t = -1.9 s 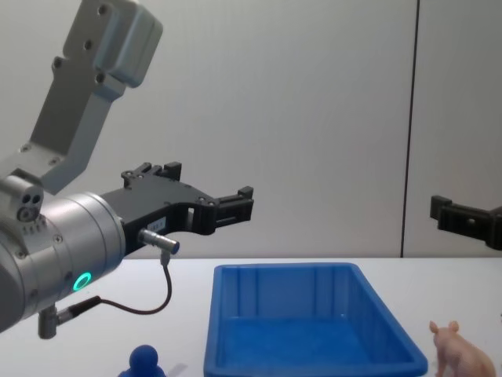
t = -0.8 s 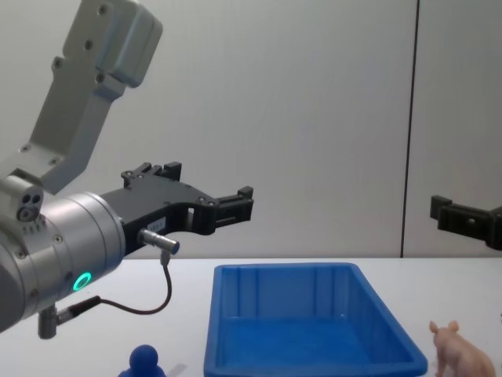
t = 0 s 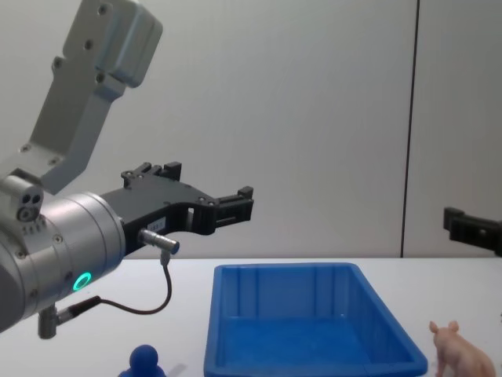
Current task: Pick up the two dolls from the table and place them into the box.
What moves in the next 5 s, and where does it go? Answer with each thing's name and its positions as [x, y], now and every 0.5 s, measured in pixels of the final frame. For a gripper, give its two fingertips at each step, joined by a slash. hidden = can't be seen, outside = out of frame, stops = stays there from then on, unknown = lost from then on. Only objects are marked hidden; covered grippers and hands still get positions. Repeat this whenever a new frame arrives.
brown toy lion: hidden hidden hidden hidden hidden [500, 300] [476, 255] [402, 239] [317, 325] [284, 337] [284, 337]
robot's right gripper: [448, 221]/outside [477, 259]/outside [498, 300]/outside outside outside outside [473, 261]/[495, 259] [398, 241]/[419, 238] [328, 262]/[363, 254] [336, 266]/[397, 255] [392, 271]/[457, 260]

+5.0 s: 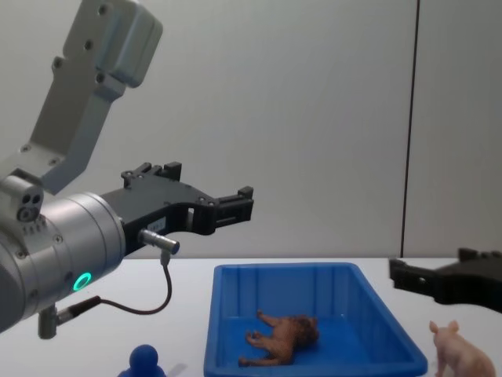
pink toy pig: [462, 357] [462, 357] [459, 341] [457, 326] [454, 310] [411, 268] [362, 290] [307, 354] [285, 364] stops
robot's left gripper: [176, 172]/[243, 197] [176, 172]/[243, 197] [176, 172]/[243, 197] [176, 172]/[243, 197] [176, 172]/[243, 197] [176, 172]/[243, 197] [176, 172]/[243, 197] [176, 172]/[243, 197] [176, 172]/[243, 197] [176, 173]/[243, 197] [157, 191]/[224, 212]
robot's right gripper: [392, 271]/[457, 260] [427, 311]/[494, 299] [432, 357]/[497, 345] [437, 370]/[474, 363] [438, 321]/[463, 315] [403, 256]/[427, 250] [346, 258]/[369, 252] [320, 274]/[369, 260] [361, 270]/[423, 256] [408, 268]/[476, 257] [423, 268]/[492, 257]

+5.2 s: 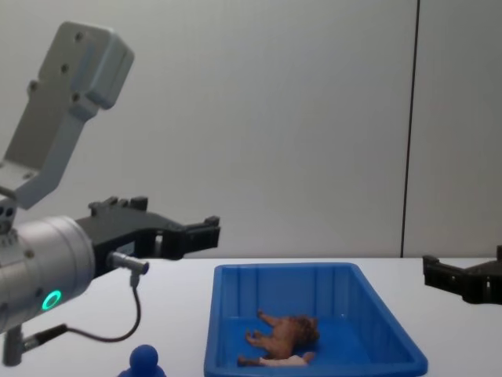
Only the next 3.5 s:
blue rounded doll: [143, 371] [143, 371] [143, 371] [144, 371] [147, 356] [163, 311] [196, 288] [237, 318]
robot's left gripper: [142, 206]/[209, 226] [114, 259]/[180, 275] [111, 311]/[174, 329] [122, 342]/[167, 357] [137, 346]/[156, 352] [157, 287]/[170, 291] [199, 242]/[207, 244] [251, 220]/[272, 225]

